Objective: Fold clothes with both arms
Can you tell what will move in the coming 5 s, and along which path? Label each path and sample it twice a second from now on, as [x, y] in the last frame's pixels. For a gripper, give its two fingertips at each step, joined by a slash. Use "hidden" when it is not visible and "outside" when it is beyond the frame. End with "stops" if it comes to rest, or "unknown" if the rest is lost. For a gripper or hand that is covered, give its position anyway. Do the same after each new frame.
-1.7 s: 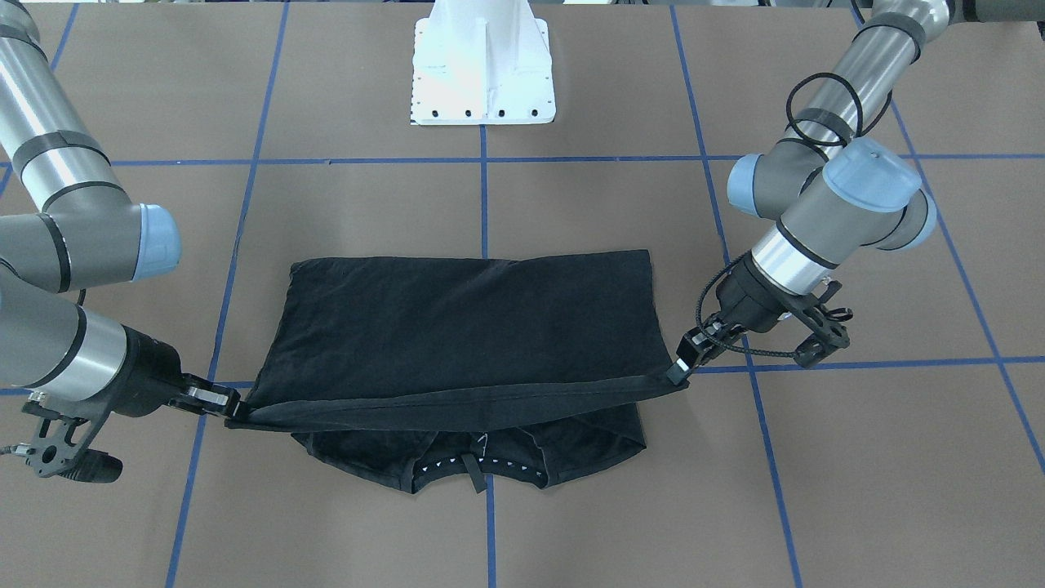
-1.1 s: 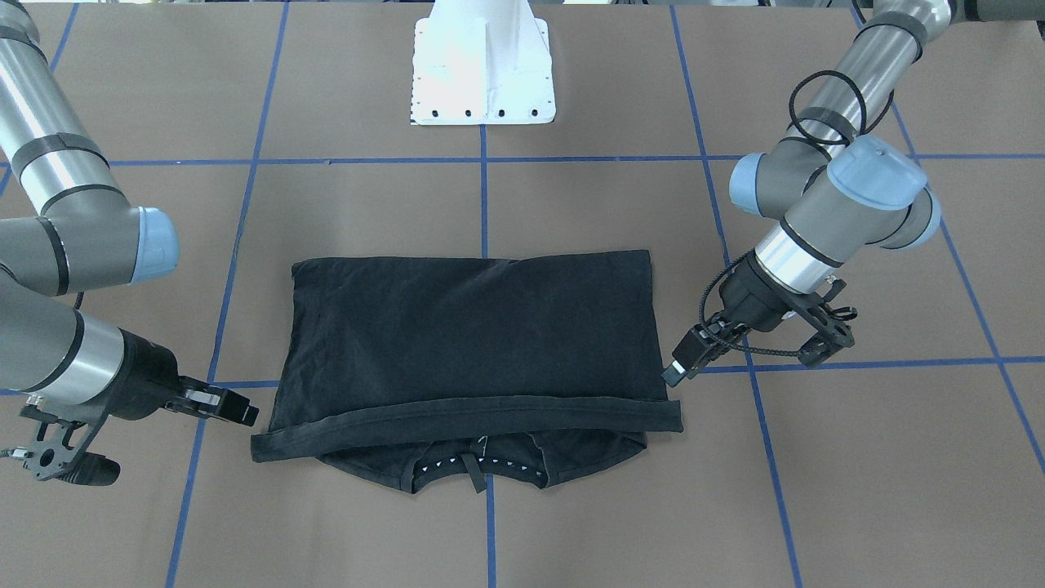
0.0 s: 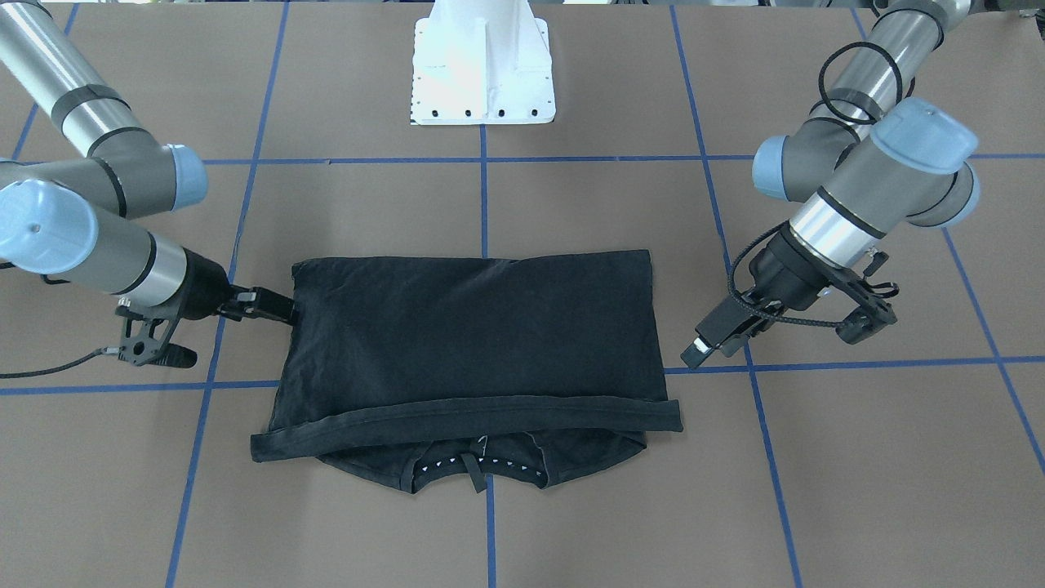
black shirt: [470, 361] [470, 361] [470, 361] [470, 361] [470, 360] [468, 345] [458, 297] [449, 250] stops
robot's left gripper: [721, 354]/[687, 363] [722, 343]/[689, 351] [726, 341]/[694, 349] [730, 340]/[698, 349] [733, 338]/[702, 346] [738, 332]/[707, 340] [747, 320]/[717, 327] [751, 315]/[722, 322] [710, 298]/[677, 303] [661, 262]/[627, 267] [647, 253]/[613, 258]
robot's right gripper: [296, 318]/[245, 314] [324, 268]/[275, 270] [332, 268]/[285, 270] [331, 271]/[289, 272] [320, 270]/[308, 271] [321, 237]/[319, 237] [352, 136]/[351, 137] [384, 73]/[382, 73] [400, 81]/[377, 85] [386, 126]/[339, 131] [379, 141]/[332, 146]

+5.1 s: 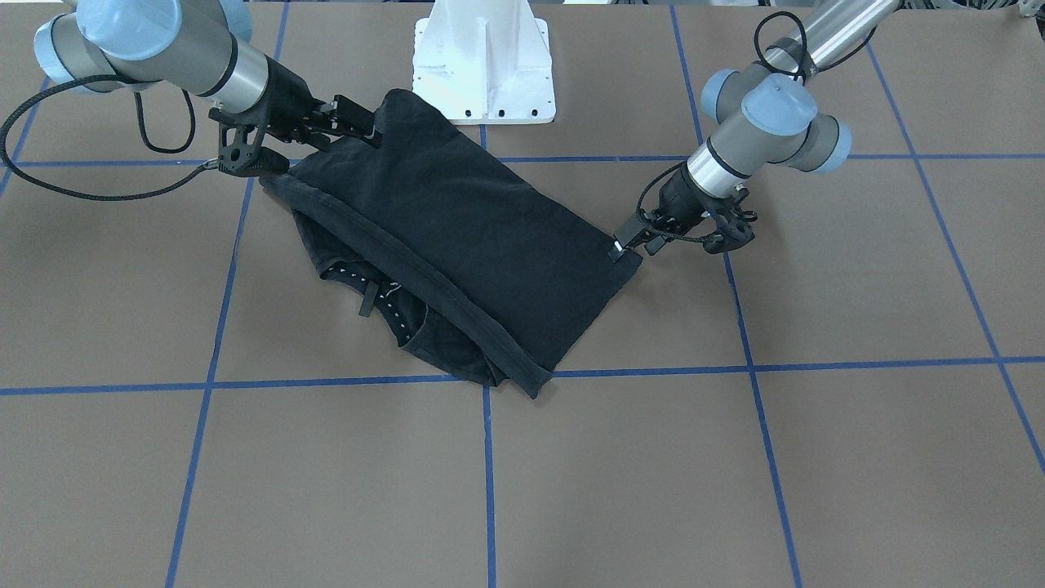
black shirt: [449, 243] [449, 243] [449, 243] [450, 245] [454, 252] [458, 259] [479, 298] [482, 329] [484, 336] stops
robot's left gripper: [645, 253]/[611, 259] [639, 255]/[609, 261] [634, 258]/[609, 262] [632, 261]/[609, 265] [615, 254]/[614, 254] [634, 294]/[633, 294] [633, 392]/[632, 393] [592, 458]/[591, 459] [583, 483]/[582, 483] [601, 462]/[559, 478] [677, 395]/[625, 404]
robot's right gripper: [378, 142]/[331, 146] [375, 144]/[328, 149] [371, 147]/[324, 151] [370, 147]/[323, 151] [370, 147]/[322, 151] [369, 149]/[322, 154] [368, 157]/[320, 162] [365, 168]/[318, 172] [363, 174]/[315, 178] [373, 190]/[324, 195] [390, 204]/[334, 212]

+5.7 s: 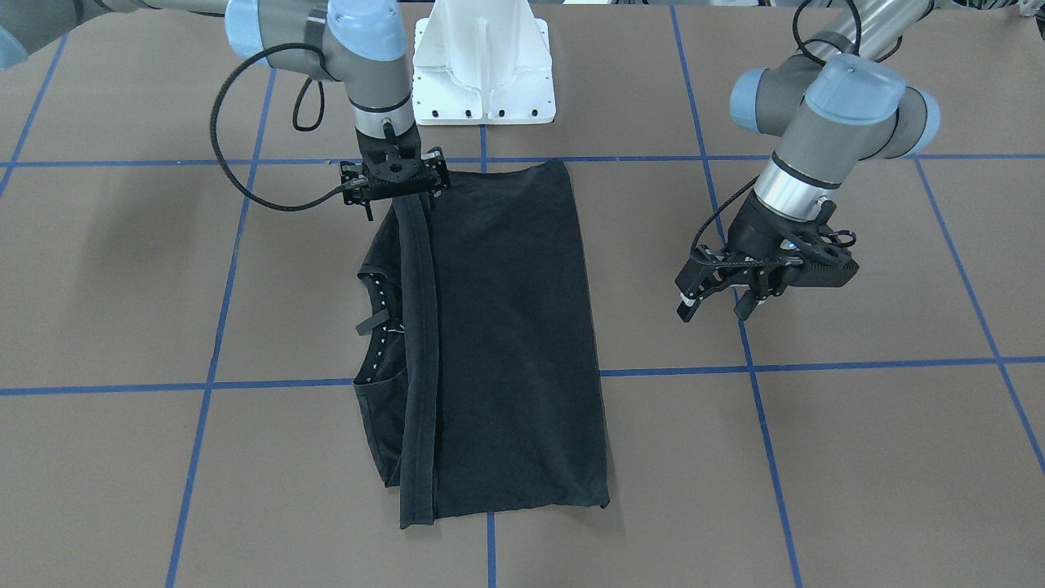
robot's right gripper: [429, 207]/[374, 218] [438, 224]/[384, 233] [426, 229]/[373, 235] [423, 232]/[370, 238] [404, 241]/[350, 247] [357, 247]/[301, 253] [351, 240]/[292, 248] [389, 225]/[333, 236] [399, 225]/[346, 236] [388, 226]/[335, 236] [370, 231]/[316, 240]

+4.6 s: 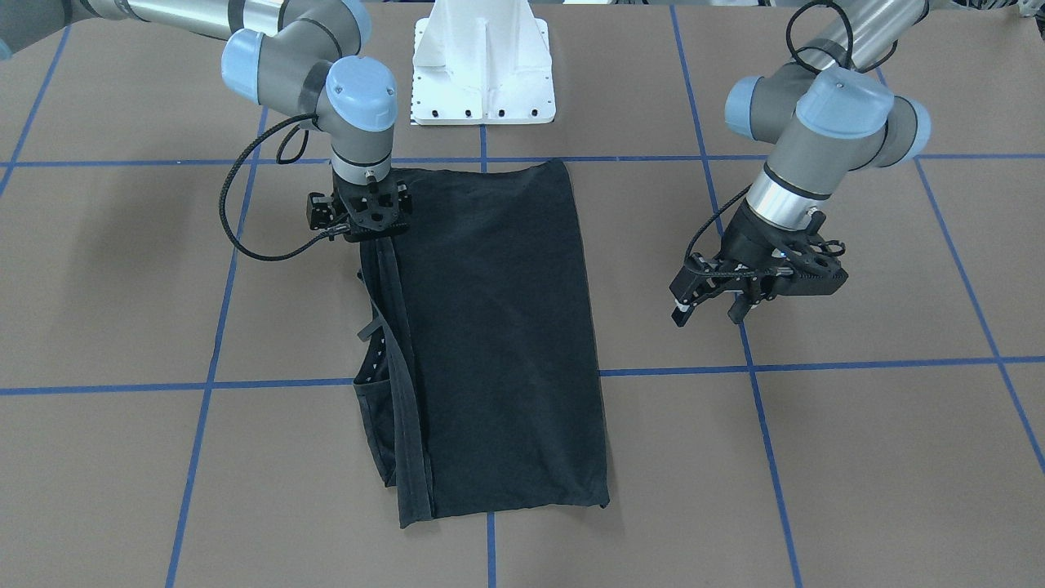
robot's left gripper: [730, 321]/[678, 322] [727, 322]/[675, 323] [726, 322]/[674, 323] [724, 320]/[671, 320] [718, 308]/[664, 303] [711, 297]/[655, 288] [703, 291]/[647, 280] stops
robot's right gripper: [386, 227]/[333, 236] [367, 233]/[313, 241] [335, 240]/[277, 247] [365, 249]/[305, 259] [409, 290]/[350, 300] [400, 322]/[342, 334] [376, 353]/[317, 368] [333, 380]/[268, 398] [370, 366]/[307, 386] [400, 325]/[342, 346] [403, 307]/[348, 326]

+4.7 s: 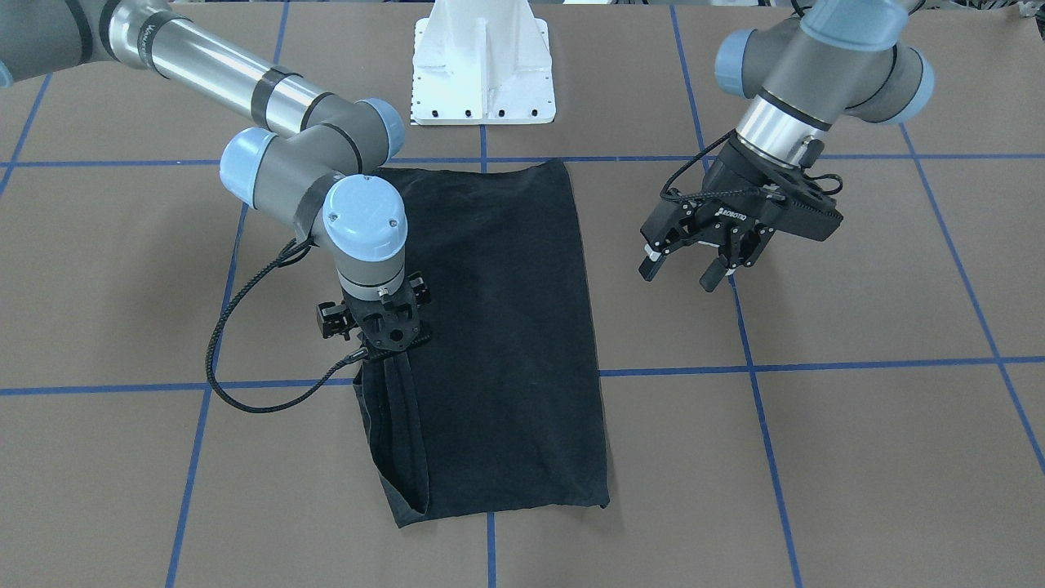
robot's right gripper: [404, 314]/[348, 334] [399, 305]/[344, 323] [387, 307]/[332, 324] [350, 324]/[292, 342] [327, 341]/[264, 361] [382, 345]/[320, 369] [403, 361]/[345, 386] [403, 360]/[347, 384] [381, 374]/[323, 398] [324, 413]/[258, 438] [350, 405]/[281, 430]

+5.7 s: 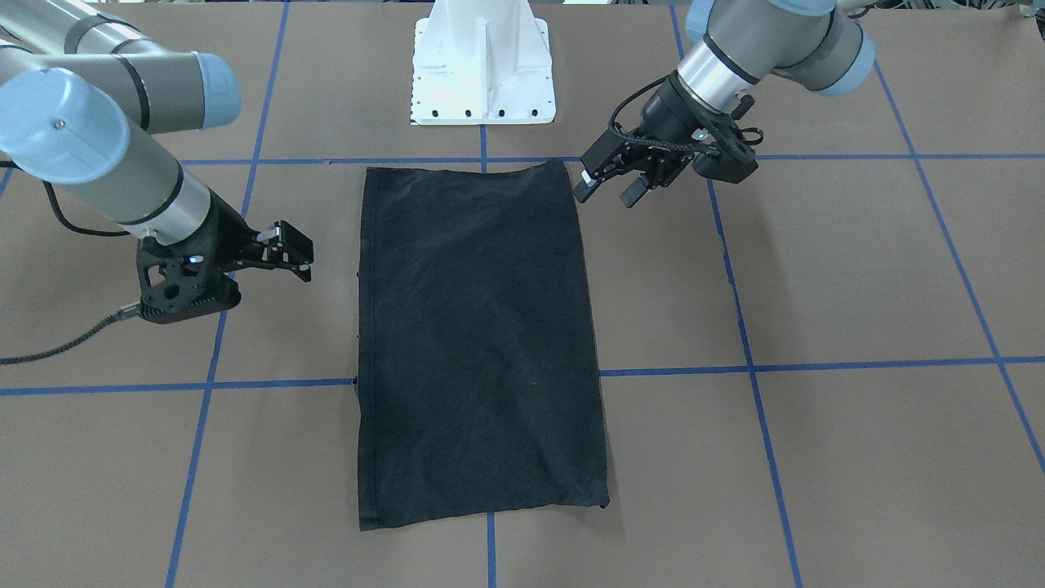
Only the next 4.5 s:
robot's left gripper: [624, 206]/[580, 200] [618, 189]/[583, 187] [606, 184]/[572, 187] [594, 174]/[560, 178] [575, 176]/[542, 180] [569, 175]/[538, 179] [566, 175]/[537, 179] [559, 176]/[531, 179] [542, 175]/[538, 175] [538, 162]/[537, 162]
robot's right gripper: [308, 278]/[242, 294] [286, 213]/[225, 229] [310, 210]/[252, 224] [304, 202]/[251, 217] [311, 194]/[260, 209] [313, 192]/[262, 207] [315, 191]/[263, 206] [315, 191]/[264, 206] [319, 190]/[268, 204] [362, 177]/[314, 185]

